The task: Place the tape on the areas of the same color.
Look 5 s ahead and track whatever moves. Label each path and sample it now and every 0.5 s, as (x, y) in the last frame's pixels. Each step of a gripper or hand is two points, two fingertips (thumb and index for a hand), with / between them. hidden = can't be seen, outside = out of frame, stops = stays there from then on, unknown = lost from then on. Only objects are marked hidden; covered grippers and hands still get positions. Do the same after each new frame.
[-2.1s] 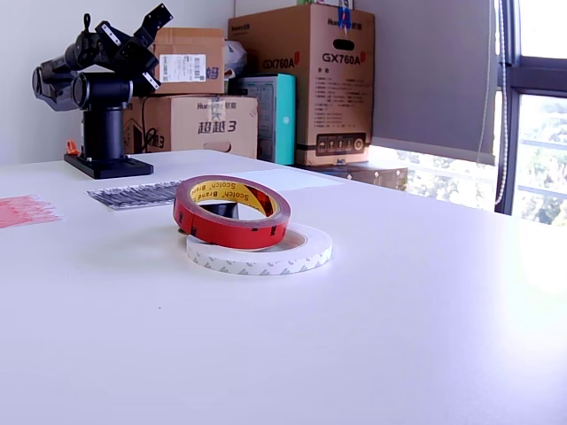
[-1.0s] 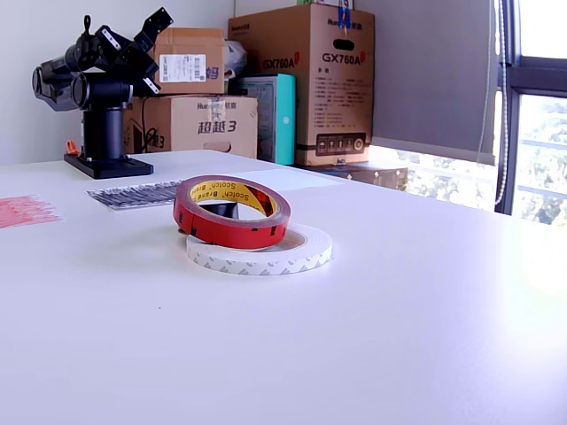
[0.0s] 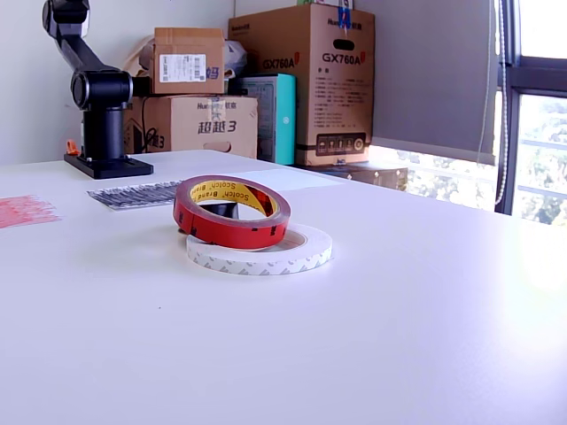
red tape roll: (231, 212) (231, 212) (231, 212) (231, 212) (231, 212) (231, 212) (231, 212) (231, 212) (231, 212) (227, 212) (221, 200)
black robot gripper: outside outside outside (183, 32)/(190, 32) (178, 58)/(186, 58) (172, 117)/(182, 117) (166, 170)/(188, 169) (156, 178)/(202, 176) (154, 189)/(212, 186) (149, 211)/(200, 207) (153, 206)/(185, 203)

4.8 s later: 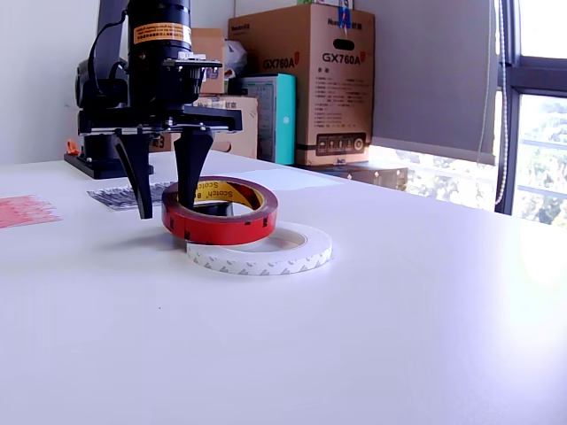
red tape roll: (220, 211) (223, 183) (201, 115) (144, 109) (57, 176) (22, 198) (13, 200) (4, 201) (1, 203) stops
black robot gripper: (146, 218)/(186, 214) (162, 189)/(183, 186) (148, 118)/(166, 116) (97, 109)/(113, 108) (20, 173)/(31, 172) (0, 193)/(3, 192) outside outside outside outside (0, 65)/(37, 69)
hand on the left: outside (543, 180)/(537, 183) (486, 178)/(483, 182) (438, 174)/(438, 179) (424, 172)/(426, 177) (434, 176)/(435, 180) stops

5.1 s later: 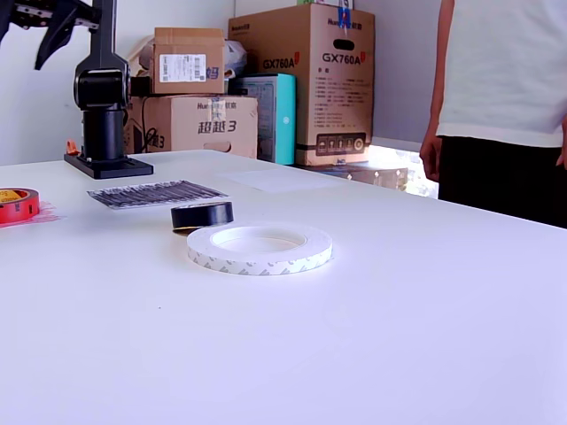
black tape roll: (202, 217) (202, 217) (202, 217) (202, 217) (202, 217) (194, 217) (183, 217) (191, 191) (184, 162) (159, 165) (152, 179)
black robot gripper: (0, 65)/(37, 69) (150, 73)/(198, 77) (154, 157)/(200, 154) (152, 178)/(200, 174) (146, 193)/(196, 190) (145, 203)/(182, 201) (144, 212)/(167, 210) (157, 190)/(173, 189) (156, 163)/(168, 163) (137, 167)/(146, 166) (130, 176)/(144, 175)
hand on the left: (437, 177)/(438, 182) (433, 174)/(423, 177) (346, 174)/(347, 189) (461, 174)/(466, 185) (425, 184)/(431, 193) (423, 186)/(427, 195) (428, 186)/(432, 195) (431, 186)/(434, 195) (429, 186)/(434, 195) stops

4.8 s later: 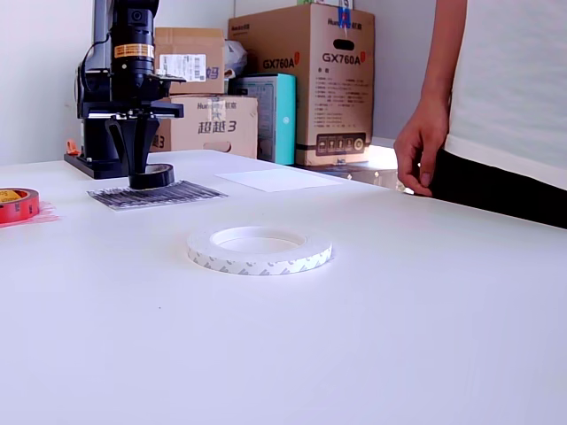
black tape roll: (152, 176) (152, 183) stops
white tape roll: (260, 248) (260, 248) (260, 248) (260, 248) (265, 248) (331, 239) (355, 231) (368, 226) (297, 240) (189, 264) (177, 269)
black robot gripper: (133, 179)/(141, 178) (127, 173)/(148, 171) (130, 153)/(163, 151) (147, 132)/(188, 129) (175, 150)/(220, 146) (224, 188)/(271, 182) (267, 189)/(309, 183) (304, 185)/(341, 180) (279, 176)/(319, 172) (209, 184)/(256, 180) (171, 172)/(220, 169)
hand on the left: (425, 185)/(430, 195) (427, 186)/(432, 195) (428, 188)/(434, 196) (405, 201)/(380, 209) (376, 225)/(301, 231) (410, 224)/(349, 225) (416, 199)/(392, 205) (421, 175)/(425, 183) (427, 160)/(426, 165) (431, 156)/(429, 160) outside
hand on the right: outside outside outside outside outside outside outside outside (392, 215)/(342, 230) (288, 221)/(240, 251) (296, 216)/(256, 258)

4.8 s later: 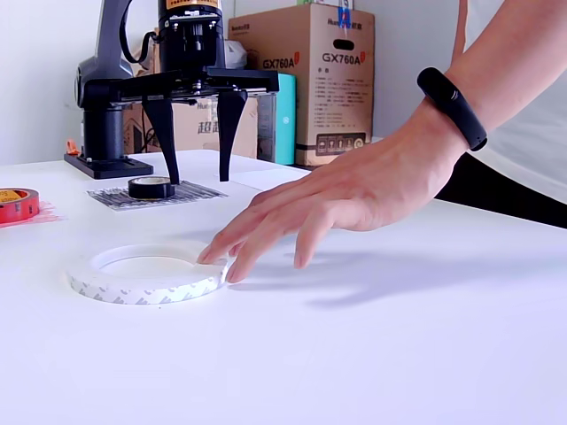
black tape roll: (152, 188) (152, 188) (152, 188) (152, 188) (152, 188) (152, 188) (152, 188) (152, 188) (153, 188) (232, 205) (344, 232)
white tape roll: (147, 272) (221, 264) (294, 255) (338, 251) stops
black robot gripper: (175, 184)/(224, 181) (165, 154)/(214, 151) (154, 124)/(204, 121) (174, 113)/(223, 109) (240, 129)/(286, 124) (306, 145)/(348, 139) (311, 167)/(353, 161) (276, 192)/(321, 187) (245, 211)/(293, 206) (239, 208)/(289, 202) (239, 221)/(289, 215)
hand on the left: outside outside outside (410, 184)/(407, 191) (414, 185)/(411, 191) (418, 185)/(415, 192) (396, 174)/(393, 176) (357, 154)/(354, 150) (290, 151)/(284, 142) (259, 198)/(247, 194) (389, 204)/(376, 202)
hand on the right: (248, 212)/(199, 260) (367, 222)/(341, 255) (487, 232)/(482, 249) (558, 238)/(565, 246) (558, 238)/(565, 246) (558, 238)/(565, 246) (559, 238)/(565, 246) (559, 239)/(565, 246) (560, 239)/(565, 246) outside outside

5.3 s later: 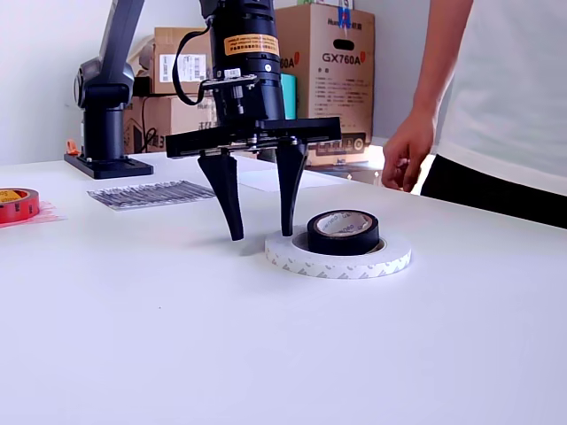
white tape roll: (338, 251) (343, 248) (346, 247) (346, 218) (348, 146) (341, 78) (306, 38) (298, 66) (278, 124) (267, 147) (272, 158)
black robot gripper: (237, 240)/(287, 236) (259, 245)/(298, 241) (272, 249)/(304, 244) (273, 222)/(304, 217) (274, 155)/(305, 149) (270, 89)/(299, 83) (252, 42)/(275, 37) (267, 64)/(283, 59) (261, 124)/(272, 122) (253, 148)/(263, 146) (260, 160)/(270, 158)
hand on the left: (408, 189)/(396, 189) (409, 184)/(406, 187) (411, 181)/(414, 186) (415, 180)/(418, 186) (418, 180)/(421, 185) (421, 179)/(424, 184) (423, 175)/(426, 181) outside outside (510, 178)/(509, 185) (515, 179)/(513, 187)

